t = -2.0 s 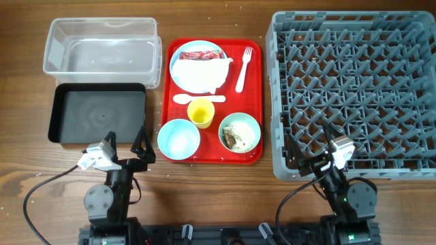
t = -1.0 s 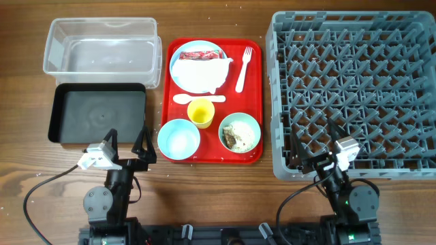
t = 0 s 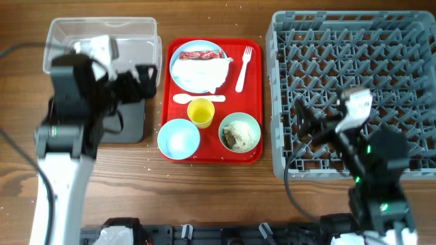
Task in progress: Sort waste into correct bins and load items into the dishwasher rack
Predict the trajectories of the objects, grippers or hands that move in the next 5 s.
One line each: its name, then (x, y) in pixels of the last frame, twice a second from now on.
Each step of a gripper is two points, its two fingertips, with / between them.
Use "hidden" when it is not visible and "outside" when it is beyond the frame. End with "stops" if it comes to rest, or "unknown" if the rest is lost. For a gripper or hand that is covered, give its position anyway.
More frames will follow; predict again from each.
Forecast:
red candy wrapper: (200, 55) (200, 55) (200, 57) (196, 63) (174, 54) (124, 27) hidden (94, 59) stops
white napkin: (202, 73) (202, 73) (203, 74) (203, 73) (188, 56) (145, 30) (134, 47) (128, 58) stops
yellow cup: (201, 113) (201, 113) (201, 113) (201, 113) (201, 113) (201, 113) (201, 113) (203, 113) (210, 106) (219, 87) (226, 70)
robot's left gripper: (120, 73)/(156, 69) (170, 45)/(203, 48) (191, 47)/(218, 53) (201, 63)/(211, 65) (193, 47)/(193, 47) (114, 34)/(130, 32) (114, 46)/(146, 41) (170, 95)/(190, 93) (195, 113)/(196, 113) (209, 86)/(209, 86) (215, 75)/(215, 75)
robot's right gripper: (294, 105)/(331, 95) (280, 85)/(314, 79) (278, 88)/(310, 82) (277, 90)/(309, 84) (275, 86)/(307, 81) (275, 82)/(306, 76) (272, 81)/(304, 75) (272, 83)/(303, 79) (272, 83)/(303, 79) (249, 76)/(266, 71) (222, 81)/(227, 71)

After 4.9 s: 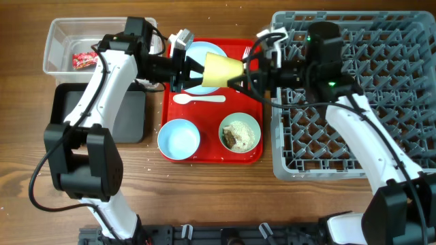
yellow cup: (222, 71) (244, 68) (298, 131) (300, 154) stops
green bowl: (240, 133) (240, 133) (240, 133) (240, 133) (240, 133) (239, 132) (233, 129) (227, 126) (177, 113) (126, 100) (98, 96)
rice and food scraps: (238, 136) (238, 136) (238, 136) (238, 136) (238, 136) (237, 136) (232, 133) (227, 131) (177, 117) (124, 106) (95, 109)
robot's left gripper: (215, 76)/(215, 76) (213, 71)/(215, 64) (173, 68)/(193, 65) (167, 69)/(191, 65) (194, 92)/(213, 89) (239, 123)/(261, 127) (241, 128)/(259, 131) (247, 130)/(247, 130) (228, 114)/(228, 114) (125, 91)/(125, 90) (92, 88)/(92, 88)
robot's right gripper: (224, 83)/(229, 72) (234, 74)/(241, 72) (305, 145)/(327, 155) (291, 150)/(319, 158) (286, 96)/(320, 106) (305, 88)/(340, 99) stops

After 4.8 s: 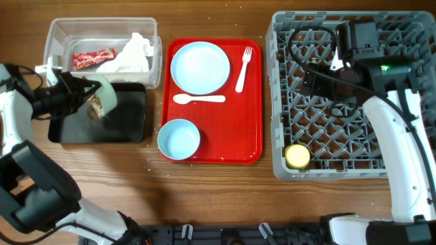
green bowl: (101, 96) (92, 95) (102, 97) (165, 108) (224, 118) (222, 117) (293, 45) (319, 17) (301, 41) (293, 54) (290, 55)
rice and food scraps: (96, 105) (92, 115) (89, 122) stops
robot's left gripper: (101, 84)/(101, 84) (75, 87)/(75, 87) (75, 86)/(75, 86) (230, 106)/(230, 106) (212, 108)/(233, 110) (138, 73)/(164, 60) (116, 73)/(145, 56) stops
robot's right gripper: (306, 91)/(342, 99) (306, 89)/(341, 98) (306, 89)/(341, 97) (305, 87)/(341, 96) (289, 75)/(323, 81) (231, 115)/(248, 111) (304, 50)/(304, 50) (326, 4)/(326, 4) (317, 24)/(318, 23) (274, 39)/(303, 22) (186, 134)/(206, 136)

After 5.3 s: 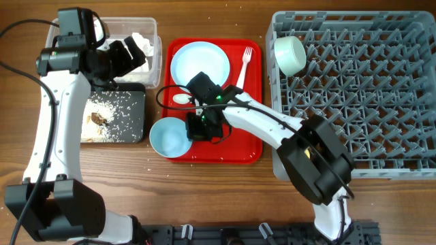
light blue bowl: (171, 137) hidden (320, 77) (293, 107) stops
light blue plate: (200, 67) (200, 67) (200, 67) (200, 67) (199, 67) (194, 70) (254, 52) (340, 30) (335, 51) (334, 55) (334, 55)
white plastic spoon: (198, 99) (198, 99) (198, 99) (198, 99) (198, 99) (200, 109) (204, 125) stops
robot's right gripper: (194, 143)/(195, 143) (355, 99)/(355, 99) (334, 78)/(334, 78) (271, 94)/(307, 84) (212, 84)/(228, 91) (217, 89)/(221, 91) (248, 51)/(248, 51) (375, 30)/(376, 30) (312, 40)/(353, 32) (201, 115)/(220, 122) (203, 128)/(203, 128)

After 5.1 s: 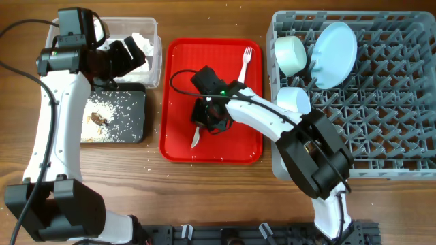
white plastic spoon: (201, 125) (278, 97) (328, 109) (322, 121) hidden hidden (322, 121) stops
white plastic fork: (244, 69) (244, 69) (244, 69) (244, 69) (244, 69) (252, 82) (280, 95) (298, 116) (316, 137) (320, 141) (320, 141)
robot's right gripper: (202, 128)/(202, 128) (341, 84)/(342, 84) (331, 107)/(339, 106) (246, 45)/(275, 47) (232, 67)/(251, 69) (247, 83)/(248, 83) (332, 121)/(335, 121) (293, 97)/(334, 95) (290, 74)/(332, 71) (283, 130)/(317, 116) (284, 136)/(319, 122)

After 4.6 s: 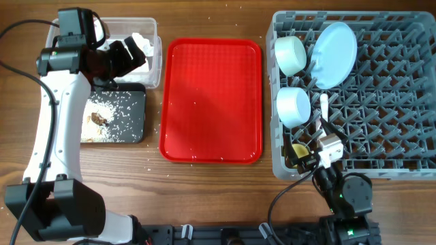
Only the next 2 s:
robot's left gripper: (115, 73)/(144, 56) (115, 73)/(144, 56) (126, 79)/(160, 80) (122, 128)/(157, 133) (121, 128)/(156, 132)

